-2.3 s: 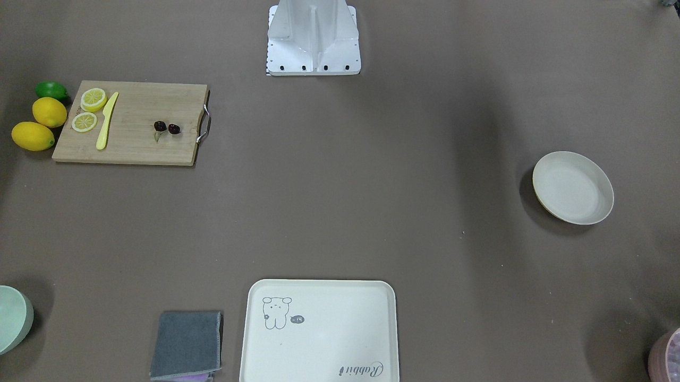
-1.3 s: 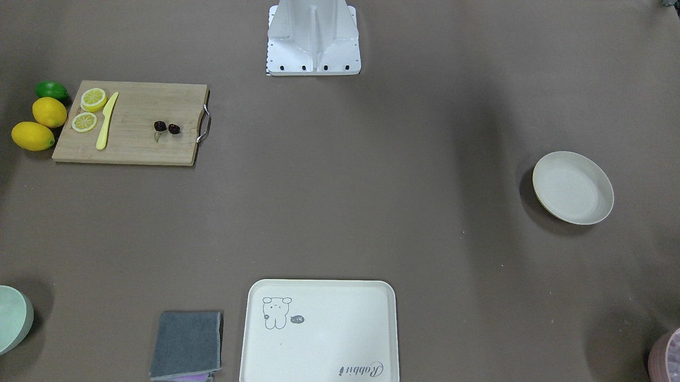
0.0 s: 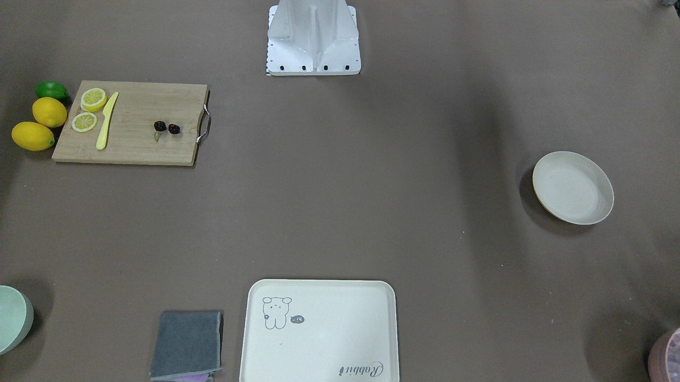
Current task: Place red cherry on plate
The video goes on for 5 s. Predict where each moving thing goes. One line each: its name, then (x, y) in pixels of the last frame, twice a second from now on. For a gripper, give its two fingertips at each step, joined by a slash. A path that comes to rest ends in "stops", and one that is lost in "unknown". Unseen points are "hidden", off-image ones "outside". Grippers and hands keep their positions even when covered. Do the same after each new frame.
round cream plate: (573, 188) (573, 188) (573, 188) (573, 188) (573, 188) (573, 188) (573, 188) (580, 188) (587, 188) (587, 190) (468, 196)
robot's left gripper: outside outside outside outside outside/(648, 180) (630, 189)/(599, 184) (617, 188)/(591, 183) (602, 187)/(600, 187) (609, 186)/(608, 185) (621, 188)/(620, 188) (503, 186)/(502, 186)

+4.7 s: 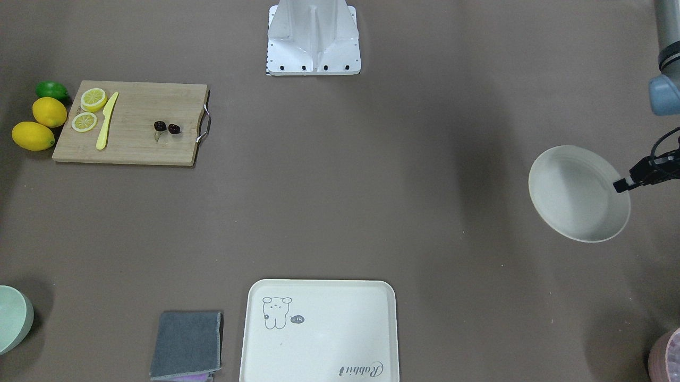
round cream plate: (579, 194) (451, 192) (403, 183) (355, 173) (322, 167) stops
robot's left gripper: (593, 191)/(592, 191) (449, 180)/(448, 180) (373, 161)/(372, 161) (360, 155)/(358, 156) (376, 163)/(354, 165) (415, 185)/(383, 184) (431, 192)/(397, 191) (436, 193)/(403, 193) stops
robot's right gripper: outside outside outside (41, 169)/outside (118, 146)/(72, 156) (169, 137)/(127, 145) (175, 127)/(138, 143) (180, 121)/(148, 140) (182, 126)/(159, 140) (184, 129)/(169, 138) (183, 130)/(175, 134)

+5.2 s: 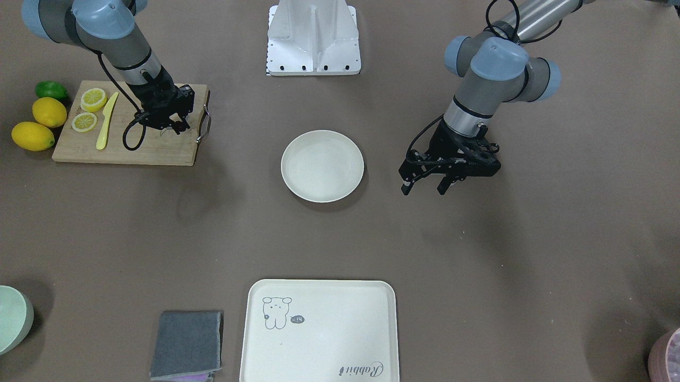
robot's left gripper: (442, 194)/(408, 194) (499, 208)/(465, 208) (606, 198)/(569, 195) (674, 187)/(634, 184) outside outside outside outside outside stops
robot's right gripper: (193, 130)/(185, 135) (261, 141)/(253, 145) (319, 154)/(311, 158) (344, 154)/(325, 161) (337, 174)/(298, 183) (187, 187)/(137, 194) outside outside outside stops

